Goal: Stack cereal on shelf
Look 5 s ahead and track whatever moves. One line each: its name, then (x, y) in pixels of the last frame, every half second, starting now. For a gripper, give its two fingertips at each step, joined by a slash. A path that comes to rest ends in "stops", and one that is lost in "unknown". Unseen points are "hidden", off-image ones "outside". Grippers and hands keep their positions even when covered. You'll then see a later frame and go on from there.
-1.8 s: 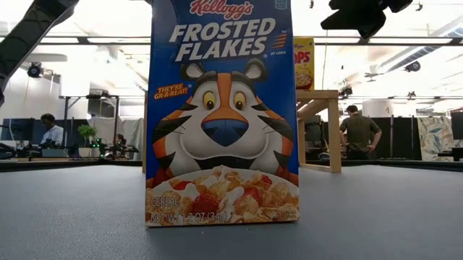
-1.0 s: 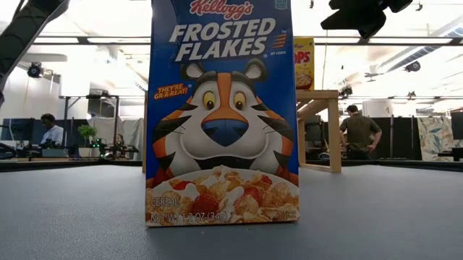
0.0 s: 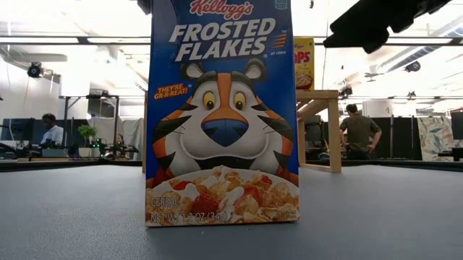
robot's left gripper: (168, 17)/(164, 9) outside outside outside outside outside (197, 4)/outside (200, 2)/outside (218, 25)/(213, 0) (246, 41)/(249, 18) (245, 46)/(246, 34)
robot's right gripper: (331, 30)/(325, 44) (332, 32)/(324, 47) (311, 55)/(307, 63) (269, 99)/(270, 103) (256, 112)/(257, 118) (254, 125)/(254, 128) (255, 105)/(255, 109) (270, 37)/(268, 46) (276, 16)/(273, 26) stops

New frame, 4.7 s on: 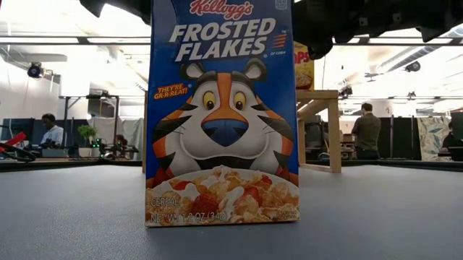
robot's left gripper: (247, 44)/(249, 26) (245, 45)/(246, 37) (238, 47)/(238, 40) (202, 23)/(202, 16) (174, 32)/(172, 26) (188, 72)/(187, 66) (189, 77)/(188, 72) (185, 83)/(183, 79) (185, 81)/(184, 78) (191, 89)/(189, 85) (189, 89)/(188, 85)
robot's right gripper: (277, 18)/(273, 29) (277, 19)/(273, 29) (278, 13)/(272, 31) (289, 17)/(280, 40) (288, 18)/(279, 39) (288, 19)/(280, 40) (290, 28)/(282, 47) stops

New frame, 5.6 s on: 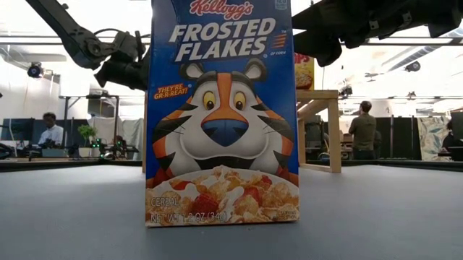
blue Frosted Flakes cereal box: (222, 105) (222, 105) (222, 105) (222, 105) (222, 105) (222, 105) (222, 105) (223, 101) (228, 80) (235, 42) (244, 14)
robot's left gripper: (188, 93)/(186, 88) (177, 82)/(177, 76) (161, 62)/(158, 50) (148, 28)/(141, 12) (152, 34)/(145, 19) (161, 45)/(155, 31) (166, 54)/(160, 40) (177, 55)/(170, 41) (179, 53)/(172, 37) (184, 44)/(172, 27) (203, 42)/(177, 12)
robot's right gripper: (289, 25)/(281, 45) (289, 26)/(281, 45) (300, 16)/(288, 40) (286, 27)/(267, 58) outside/(271, 44) outside/(235, 69) (236, 79)/(226, 111) (243, 47)/(233, 74) (245, 24)/(238, 47) outside outside

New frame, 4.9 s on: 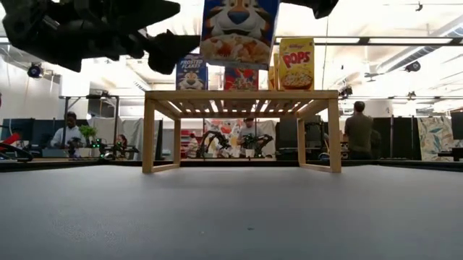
blue Frosted Flakes cereal box: (241, 11) (256, 27) (259, 34) (258, 36) (258, 36) (258, 37) (233, 70) (170, 132) (135, 152) stops
robot's left gripper: (199, 36)/(175, 8) (232, 57)/(213, 28) (229, 68)/(209, 42) (234, 52)/(212, 20) (234, 45)/(217, 16) (233, 42)/(219, 21) (233, 43)/(220, 23) (228, 42)/(215, 22) (185, 10)/outside (150, 27)/(136, 11) (151, 33)/(136, 17)
robot's right gripper: outside outside/(251, 8) (249, 6)/(253, 15) (247, 9)/(252, 17) (247, 9)/(252, 17) (247, 10)/(252, 18) (247, 6)/(254, 20) outside/(262, 18) (234, 7)/(236, 34) (189, 65)/(193, 79) (146, 124)/(156, 123)

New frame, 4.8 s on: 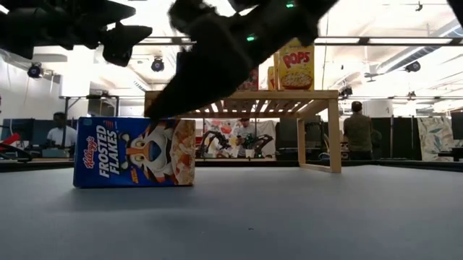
blue Frosted Flakes cereal box: (135, 152) (130, 151) (126, 151) (121, 152) (116, 152) (110, 148) (95, 148) (87, 148) stops
robot's left gripper: (149, 28)/(135, 12) (152, 39)/(138, 23) (154, 41)/(140, 26) (155, 39)/(141, 24) (155, 38)/(141, 22) (155, 38)/(141, 22) (155, 38)/(141, 22) (155, 38)/(141, 22) (155, 38)/(141, 22) (155, 38)/(141, 22) (156, 42)/(142, 26)
robot's right gripper: (158, 109)/(166, 112) (153, 133)/(163, 133) (150, 123)/(159, 126) (154, 119)/(164, 114) (152, 113)/(162, 110) (139, 91)/(151, 93) (115, 59)/(132, 75) (105, 45)/(130, 70) (101, 50)/(140, 81) (93, 59)/(137, 93) (94, 91)/(137, 113)

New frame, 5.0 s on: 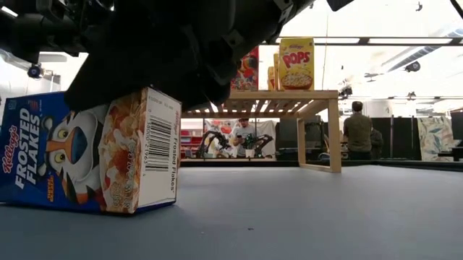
blue Frosted Flakes cereal box: (88, 150) (88, 145) (102, 125) (170, 46) (231, 13) (266, 0) (266, 0) (265, 0) (264, 0) (257, 4) (238, 13)
robot's left gripper: (156, 42)/(142, 26) (157, 42)/(143, 27) (157, 36)/(144, 20) (152, 19)/(138, 3) (155, 19)/(139, 2) (187, 30)/(168, 4) (245, 29)/outside (242, 14)/outside (241, 9)/outside (239, 3)/outside (238, 3)/outside
robot's right gripper: (94, 91)/(137, 113) (108, 97)/(132, 108) (125, 78)/(142, 89) (187, 26)/(196, 38) outside outside outside outside stops

